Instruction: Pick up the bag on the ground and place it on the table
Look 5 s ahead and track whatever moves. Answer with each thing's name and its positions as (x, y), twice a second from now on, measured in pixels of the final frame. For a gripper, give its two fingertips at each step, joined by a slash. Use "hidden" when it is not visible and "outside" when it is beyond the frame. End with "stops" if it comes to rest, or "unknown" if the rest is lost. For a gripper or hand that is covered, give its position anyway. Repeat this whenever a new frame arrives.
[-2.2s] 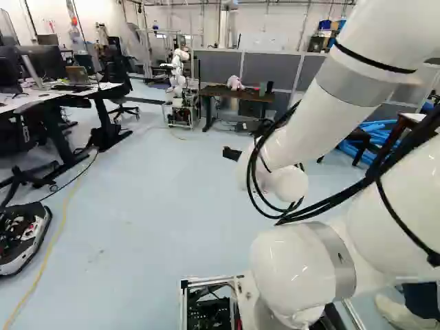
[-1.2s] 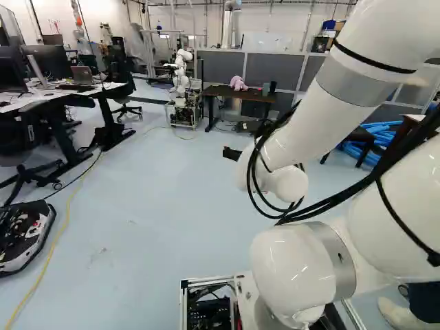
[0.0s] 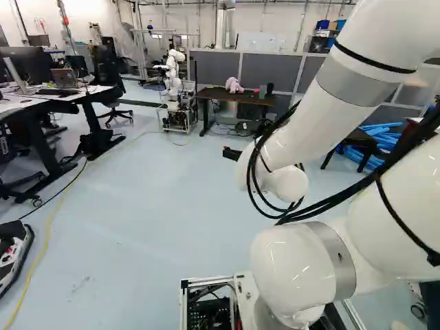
brown bag with yellow lemon print: hidden hidden hidden (242, 162) (240, 171) (239, 180) (242, 189) (244, 199) (242, 207) (243, 212) (243, 212)

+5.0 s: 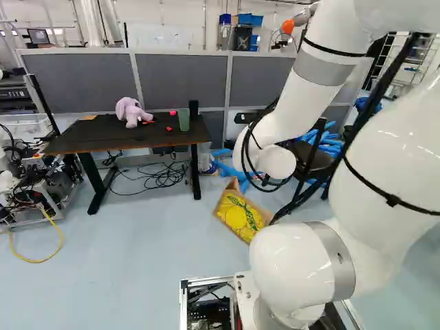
robot's right gripper: (229, 142)/(257, 141) (232, 143)/(259, 143) (235, 144)/(260, 145) (236, 148)/(259, 148) (234, 153)/(256, 153) (231, 161)/(252, 160) (231, 171)/(250, 170) (233, 179)/(252, 177) (234, 188)/(253, 184) (234, 194)/(251, 186) (235, 199)/(249, 189)

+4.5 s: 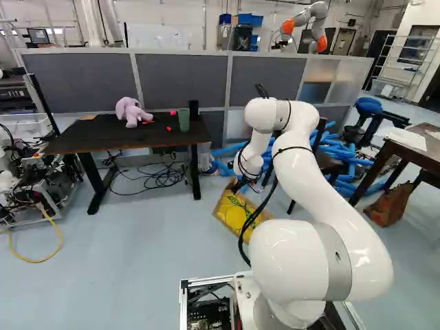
robot's right gripper: (234, 194)/(251, 186) (235, 199)/(249, 189) (235, 203)/(249, 193) (236, 208)/(250, 197) (235, 211)/(249, 201) (235, 212)/(249, 202) (240, 209)/(243, 207) (241, 208)/(242, 208) (241, 207)/(241, 206) stops

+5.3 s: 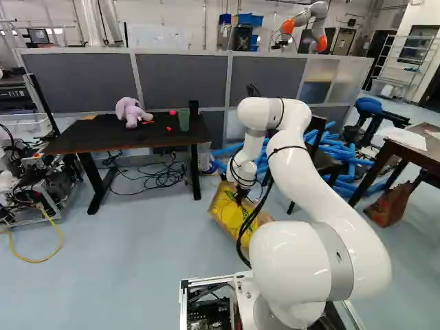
brown bag with yellow lemon print: (241, 216) (241, 216) (242, 216) (244, 215) (245, 214) (246, 211) (248, 209) (250, 206) (253, 203) (256, 198) (259, 192)
robot's right gripper: (238, 206)/(238, 206) (237, 208)/(238, 208) (238, 209)/(239, 208) (239, 208)/(240, 207) (239, 205)/(239, 204) (239, 202)/(240, 202) (240, 200)/(241, 199) (242, 196)/(242, 196) (243, 194)/(244, 193) (246, 189)/(247, 189) (249, 182)/(250, 182)

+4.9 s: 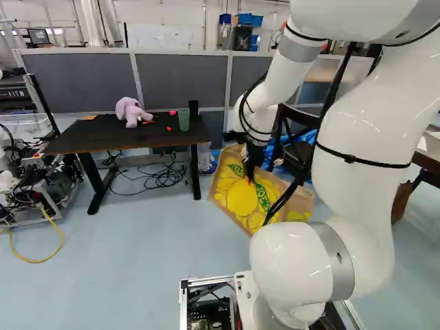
brown bag with yellow lemon print: (259, 193) (261, 187) (260, 181) (257, 176) (254, 171) (252, 165) (253, 159) (255, 152) (256, 148) stops
robot's right gripper: (248, 183)/(249, 183) (249, 177)/(250, 176) (248, 169)/(249, 169) (244, 163)/(245, 163) (241, 157)/(242, 157) (240, 150)/(240, 149) (239, 143)/(240, 143) (240, 135)/(241, 135) (240, 132)/(241, 131) stops

